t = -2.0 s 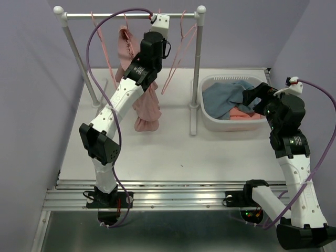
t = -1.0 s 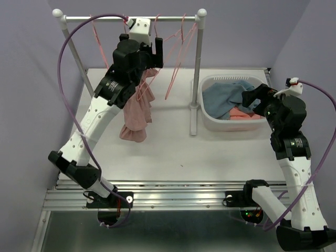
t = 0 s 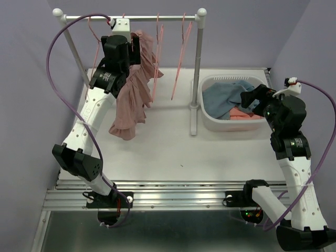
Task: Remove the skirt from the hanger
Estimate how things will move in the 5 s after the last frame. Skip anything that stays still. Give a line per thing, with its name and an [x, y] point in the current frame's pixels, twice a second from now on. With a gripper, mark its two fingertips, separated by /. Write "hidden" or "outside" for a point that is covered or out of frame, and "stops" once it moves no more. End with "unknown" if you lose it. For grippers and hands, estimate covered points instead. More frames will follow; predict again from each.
dusty pink ruffled skirt: [134, 86] [134, 83] [132, 83] [135, 115] [149, 146] [154, 148] [155, 144] [155, 144] [155, 143] [156, 143] [162, 144]
pink wire hanger: [127, 57] [124, 56] [120, 58] [126, 94] [134, 127] [144, 130] [144, 128] [142, 126] [138, 118] [135, 112] [136, 111]
robot's left gripper: [116, 51]/[134, 51] [127, 48]/[127, 48] [118, 42]/[118, 42] [128, 83]/[128, 83] [131, 118]/[131, 118] [134, 118]/[134, 118] [134, 117]/[134, 117] [134, 116]/[134, 116] [127, 113]/[127, 113] [117, 113]/[117, 113] [121, 114]/[121, 114]
robot's right gripper: [242, 92]/[259, 98] [242, 93]/[259, 98] [242, 93]/[260, 98] [237, 97]/[255, 101] [213, 129]/[226, 128] [176, 167]/[188, 154] [155, 167]/[169, 152] [158, 157]/[158, 157] [173, 161]/[173, 161] [184, 167]/[184, 167] [191, 165]/[191, 165]

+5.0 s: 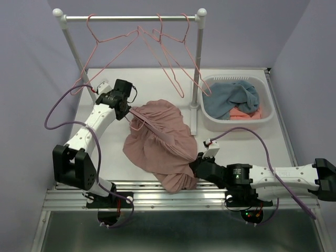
dusty pink ruffled skirt: [162, 144] [162, 138] [164, 134] [164, 132] [164, 132] [164, 132] [167, 133] [179, 136] [204, 136] [214, 108] [231, 76]
pink wire hanger: [136, 111] [129, 114] [126, 122] [119, 118] [113, 98] [115, 73] [123, 52] [125, 50] [121, 51] stops
robot's left gripper: [121, 114]/[121, 114] [124, 103]/[124, 103] [127, 110]/[127, 110] [116, 107]/[116, 107] [112, 88]/[112, 88] [114, 58]/[114, 58] [124, 36]/[124, 36] [122, 36]/[122, 36] [120, 43]/[123, 43] [106, 48]/[129, 48] [102, 55]/[125, 51]
robot's right gripper: [191, 165]/[191, 165] [193, 153]/[193, 153] [190, 141]/[190, 141] [196, 136]/[196, 136] [197, 137]/[197, 137] [196, 136]/[196, 136] [199, 137]/[199, 137] [198, 125]/[198, 125] [215, 100]/[215, 100] [232, 63]/[232, 63] [265, 26]/[265, 26]

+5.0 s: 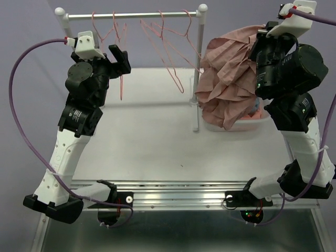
dusty pink ruffled skirt: [231, 76] [262, 76] [248, 90] [243, 96] [243, 97] [239, 98] stops
robot's left gripper: [102, 55]/[125, 51] [105, 90]/[125, 84] [100, 109]/[119, 102] [101, 113]/[119, 106] [101, 115]/[119, 108] [102, 118]/[120, 112] [106, 120]/[124, 115] [105, 120]/[123, 114] [105, 120]/[123, 115] [106, 121]/[124, 115] [104, 124]/[122, 117]
robot's right gripper: [265, 26]/[265, 26] [285, 0]/[285, 0] [252, 59]/[252, 59] [236, 113]/[236, 113] [228, 104]/[244, 109] [251, 96]/[270, 107] [261, 116]/[273, 122] [267, 117]/[267, 117] [250, 85]/[250, 85] [237, 109]/[237, 109] [247, 82]/[262, 92]

